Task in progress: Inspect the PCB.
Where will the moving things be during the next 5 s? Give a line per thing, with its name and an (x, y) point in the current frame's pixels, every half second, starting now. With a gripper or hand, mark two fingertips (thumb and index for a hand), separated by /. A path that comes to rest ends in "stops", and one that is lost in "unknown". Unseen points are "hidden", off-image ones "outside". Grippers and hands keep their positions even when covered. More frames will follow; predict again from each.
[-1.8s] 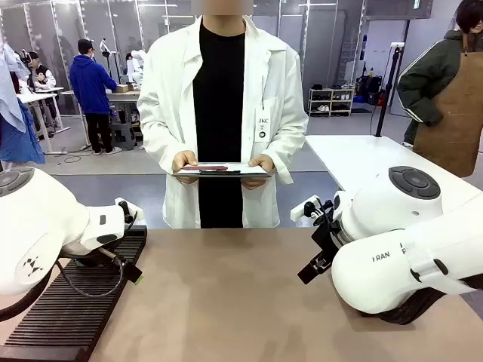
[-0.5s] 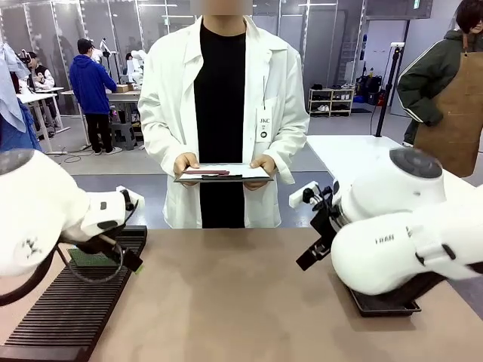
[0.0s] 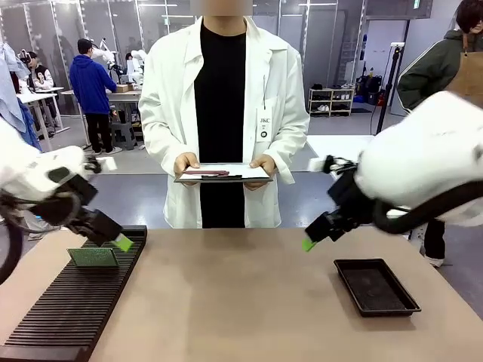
robot's left gripper: (131, 248)/(108, 242) (58, 221)/(45, 234) outside outside outside outside (56, 241)/(56, 215) (66, 259)/(73, 230) (66, 259)/(75, 230) (70, 259)/(82, 231) (72, 266)/(82, 241)
robot's right gripper: (330, 239)/(305, 248) (393, 230)/(378, 215) (447, 238)/(446, 212) (445, 252)/(443, 226) (450, 252)/(448, 226) stops

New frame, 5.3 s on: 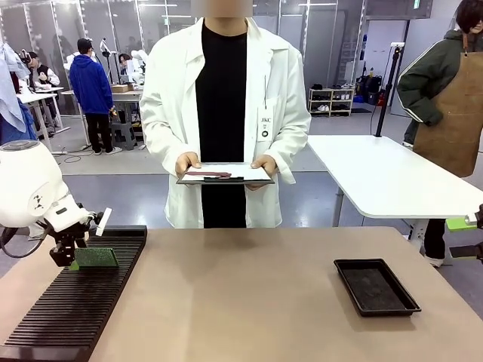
green circuit board: (93, 257) (93, 256) (94, 254) (93, 238) (97, 228) (107, 226) (113, 220) (134, 206) (144, 198) stops
clipboard with paper: (225, 173) (226, 173) (226, 173) (226, 173) (226, 172) (224, 171) (221, 172) (224, 171) (223, 173) (225, 174) (236, 175)
dark red pen: (208, 174) (208, 174) (208, 174) (208, 173) (209, 172) (205, 173) (202, 173) (206, 173) (205, 176) (208, 177) (218, 178)
hand on the left: (200, 167)/(196, 181) (201, 167)/(197, 181) (201, 167)/(197, 181) (201, 166)/(197, 180) (200, 165)/(196, 179) (198, 164)/(194, 177) (197, 164)/(192, 176) (199, 164)/(194, 177) (198, 167)/(192, 178) (196, 167)/(191, 178) (182, 167)/(190, 177)
hand on the right: (253, 166)/(245, 184) (254, 167)/(246, 184) (254, 167)/(247, 184) (254, 166)/(247, 184) (254, 165)/(247, 182) (251, 162)/(245, 179) (247, 161)/(243, 177) (249, 161)/(244, 177) (249, 161)/(244, 179) (251, 162)/(246, 179) (257, 163)/(254, 179)
robot's left gripper: (80, 261)/(81, 259) (81, 265)/(82, 263) (79, 263)/(79, 262) (74, 249)/(74, 248) (97, 248)/(97, 247) (106, 249)/(106, 249) (112, 244)/(112, 244) (139, 213)/(139, 214) (150, 203)/(150, 204) stops

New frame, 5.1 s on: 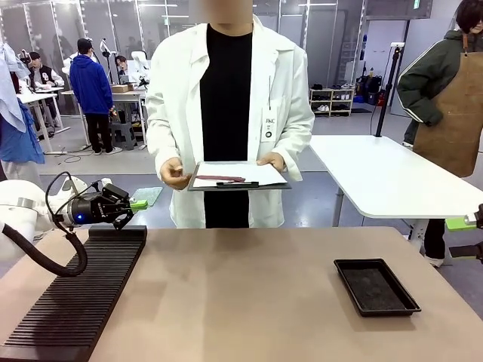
green circuit board: (143, 198) (143, 198) (143, 198) (144, 198) (144, 195) (152, 188) (172, 161) (194, 143) (219, 137) (234, 132) (236, 127)
clipboard with paper: (238, 175) (242, 172) (246, 168) (248, 166) (245, 171) (246, 181) (243, 179) (241, 177) (241, 173) (240, 171) (236, 172)
dark red pen: (220, 178) (224, 174) (228, 170) (231, 168) (228, 174) (227, 186) (223, 183) (222, 180) (223, 175) (222, 173) (217, 174)
hand on the left: (180, 167)/(190, 176) (162, 177)/(173, 182) (145, 187)/(157, 187) (142, 189)/(154, 188) (142, 186)/(154, 184) (151, 179)/(162, 179) (169, 149)/(171, 158) (187, 131)/(185, 144) (206, 130)/(206, 139) (219, 129)/(218, 135) (221, 129)/(215, 132)
hand on the right: (258, 163)/(256, 179) (263, 160)/(261, 175) (268, 157)/(266, 172) (266, 156)/(266, 170) (265, 160)/(266, 174) (266, 166)/(268, 179) (266, 165)/(267, 179) (266, 164)/(265, 178) (266, 162)/(265, 177) (265, 161)/(263, 176) (263, 161)/(261, 176)
robot's left gripper: (149, 203)/(149, 204) (149, 203)/(149, 204) (149, 203)/(149, 204) (149, 203)/(149, 204) (145, 197)/(150, 212) (143, 195)/(149, 214) (140, 191)/(149, 220) (139, 193)/(148, 222) (139, 193)/(148, 222) (138, 193)/(147, 222) (72, 206)/(85, 242)

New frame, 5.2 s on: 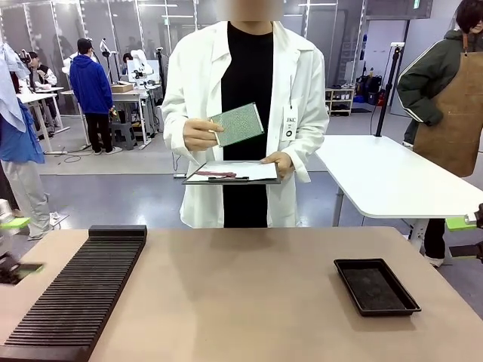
green circuit board: (236, 125) (245, 129) (254, 133) (267, 131) (292, 122) (306, 175) (308, 175) (309, 176) (309, 176) (313, 179) (316, 180)
clipboard with paper: (235, 172) (244, 173) (253, 174) (264, 175) (278, 180) (270, 189) (271, 189) (273, 189) (277, 190) (280, 191) (282, 192)
dark red pen: (215, 174) (225, 175) (235, 176) (247, 178) (261, 183) (255, 190) (255, 191) (256, 191) (260, 190) (263, 192) (265, 192)
hand on the left: (223, 129)/(214, 130) (230, 131)/(229, 134) (238, 134)/(244, 138) (250, 133)/(264, 139) (276, 131)/(291, 138) (296, 168)/(288, 181) (297, 170)/(289, 181) (298, 170)/(291, 181) (301, 171)/(293, 181) (304, 173)/(296, 184) (306, 175)/(298, 185)
hand on the right: (262, 161)/(260, 176) (268, 161)/(266, 175) (273, 161)/(273, 175) (280, 162)/(280, 176) (289, 164)/(289, 179) (284, 167)/(282, 183) (285, 168)/(284, 184) (288, 169)/(287, 185) (293, 170)/(292, 185) (295, 171)/(295, 186) (297, 171)/(297, 187)
robot's left gripper: (27, 229)/(43, 270) outside outside stops
robot's right gripper: (449, 252)/(447, 226) (449, 252)/(447, 226) (449, 252)/(447, 226) (449, 252)/(447, 226) (449, 252)/(447, 225) (449, 252)/(447, 225) (449, 252)/(447, 225) (449, 252)/(447, 225) (427, 218)/(428, 182) (367, 198)/(366, 156) (339, 199)/(336, 155)

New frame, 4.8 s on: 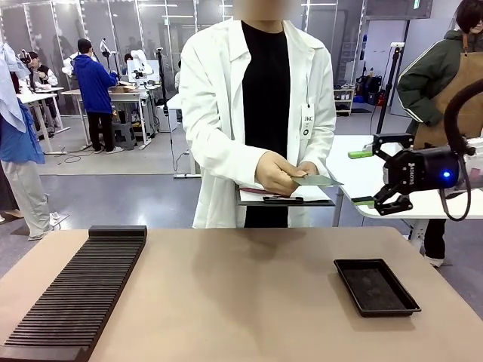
clipboard with paper: (282, 192) (282, 192) (282, 192) (281, 193) (281, 192) (281, 192) (281, 192) (279, 192) (275, 192) (272, 192) (272, 188)
dark red pen: (265, 192) (265, 192) (264, 192) (264, 193) (264, 192) (264, 192) (265, 192) (263, 193) (260, 196) (257, 199) (254, 194)
hand on the left: (306, 174)/(298, 185) (305, 175)/(298, 185) (302, 176)/(295, 185) (298, 176)/(292, 186) (296, 176)/(289, 186) (296, 176)/(289, 186) (296, 176)/(290, 186) (288, 171)/(287, 189) (274, 163)/(283, 193) (260, 155)/(279, 198) (250, 146)/(265, 173)
hand on the right: (297, 171)/(297, 187) (296, 171)/(297, 187) (295, 171)/(296, 187) (294, 172)/(296, 188) (293, 172)/(295, 187) (292, 172)/(294, 186) (293, 172)/(295, 186) (290, 172)/(292, 186) (284, 173)/(288, 186) stops
robot's right gripper: (352, 200)/(349, 157) (322, 201)/(321, 156) (302, 185)/(302, 179) (299, 181)/(299, 178) (298, 183)/(298, 182) stops

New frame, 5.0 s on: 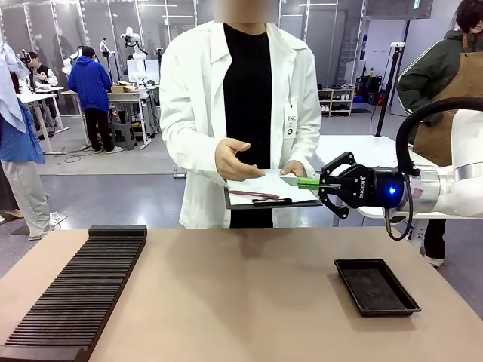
green circuit board: (309, 183) (331, 191) (364, 222) (375, 253) (371, 273) (366, 276) (366, 278) (368, 280) (372, 284) stops
clipboard with paper: (272, 188) (270, 184) (255, 174) (239, 170) (219, 166) (233, 165) (248, 160) (264, 163) (267, 163) (268, 161) (266, 158)
dark red pen: (254, 194) (253, 189) (239, 174) (227, 162) (211, 127) (229, 124) (254, 135) (259, 137) (257, 137) (251, 135) (241, 133)
hand on the left: (250, 146)/(265, 173) (248, 157)/(248, 168) (241, 167)/(233, 175) (233, 158)/(227, 165) (212, 123)/(215, 131) (225, 117)/(233, 126) (247, 126)/(257, 137) (254, 128)/(262, 139) (255, 129)/(260, 139) (251, 128)/(254, 138) (242, 124)/(242, 136)
hand on the right: (282, 173)/(286, 186) (285, 170)/(287, 184) (280, 163)/(277, 178) (268, 160)/(261, 171) (255, 158)/(245, 170) (259, 157)/(251, 169) (269, 153)/(259, 163) (280, 156)/(274, 168) (285, 156)/(279, 167) stops
robot's right gripper: (298, 184)/(298, 182) (323, 194)/(323, 192) (362, 230)/(362, 229) (372, 269)/(371, 268) (368, 285)/(368, 285) (362, 289)/(362, 289) (363, 291)/(362, 290) (376, 292)/(358, 279) (389, 279)/(366, 264) (400, 271)/(375, 257) (401, 272)/(375, 258)

